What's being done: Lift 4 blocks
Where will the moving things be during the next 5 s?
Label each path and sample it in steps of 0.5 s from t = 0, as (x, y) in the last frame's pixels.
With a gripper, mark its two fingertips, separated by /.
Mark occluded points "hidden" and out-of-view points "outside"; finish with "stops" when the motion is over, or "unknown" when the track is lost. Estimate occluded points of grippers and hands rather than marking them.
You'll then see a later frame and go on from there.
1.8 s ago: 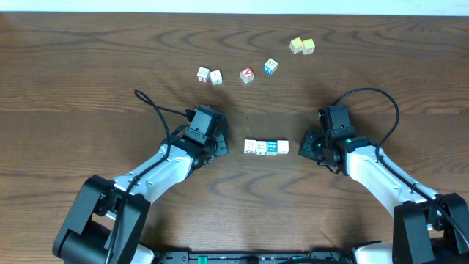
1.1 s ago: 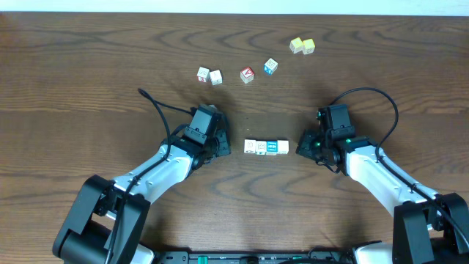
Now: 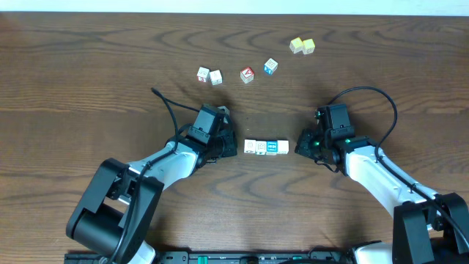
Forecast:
robot's right gripper: (301, 145)/(301, 145) (301, 145)/(301, 145) (298, 145)/(298, 145) (299, 146)/(299, 146) (296, 147)/(296, 147) (294, 149)/(294, 149) (292, 147)/(292, 147) stops

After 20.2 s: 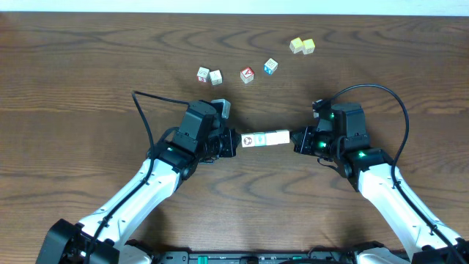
white block with blue face: (271, 138) (271, 138) (271, 138) (271, 138) (272, 139) (272, 139) (271, 139) (271, 140) (273, 142) (273, 145) (272, 147)
plain white block: (283, 136) (283, 137) (283, 137) (283, 137) (284, 138) (283, 138) (283, 139) (283, 140) (284, 141) (284, 144) (283, 148)
robot's right gripper: (288, 134)/(288, 134) (288, 135)/(288, 135) (288, 135)/(288, 135) (288, 135)/(288, 135) (289, 135)/(289, 135) (288, 136)/(288, 136) (288, 137)/(288, 137) (286, 141)/(286, 141) (288, 140)/(288, 140) (288, 143)/(288, 143) (287, 146)/(287, 146)

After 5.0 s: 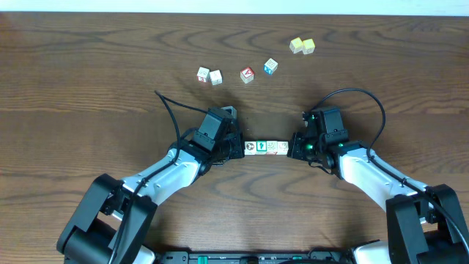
robot's left gripper: (243, 144)/(244, 144) (243, 146)/(244, 145) (240, 146)/(241, 146) (239, 147)/(240, 147) (236, 149)/(240, 149) (235, 149)/(239, 149) (225, 149)/(232, 148) (188, 149)/(213, 145) (183, 152)/(210, 147) stops
robot's right gripper: (287, 146)/(287, 146) (288, 145)/(288, 145) (286, 147)/(286, 147) (286, 149)/(287, 150) (286, 149)/(289, 150) (289, 152)/(291, 153) (288, 151)/(305, 155) (293, 153)/(327, 162) (297, 179)/(333, 183) (297, 179)/(333, 183) (300, 169)/(337, 170)

